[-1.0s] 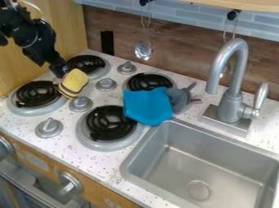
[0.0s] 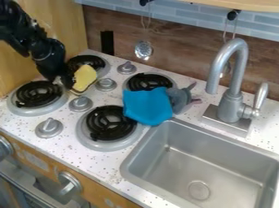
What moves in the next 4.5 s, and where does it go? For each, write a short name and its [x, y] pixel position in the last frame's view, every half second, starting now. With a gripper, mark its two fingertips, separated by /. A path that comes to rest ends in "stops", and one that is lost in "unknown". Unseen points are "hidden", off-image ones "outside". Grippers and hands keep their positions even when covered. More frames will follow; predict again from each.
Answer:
yellow plush cake slice: [83, 79] [89, 78] [91, 76] [91, 76] [89, 70] [90, 82] [91, 105] [90, 117] [93, 114] [96, 113]
black robot gripper: [71, 88]/[67, 72] [82, 93]/[71, 77] [85, 92]/[75, 81] [84, 94]/[77, 84] [80, 88]/[73, 79] [77, 101]/[70, 92] [75, 125]/[68, 114] [74, 137]/[66, 126] [78, 134]/[69, 121] [82, 135]/[69, 115]

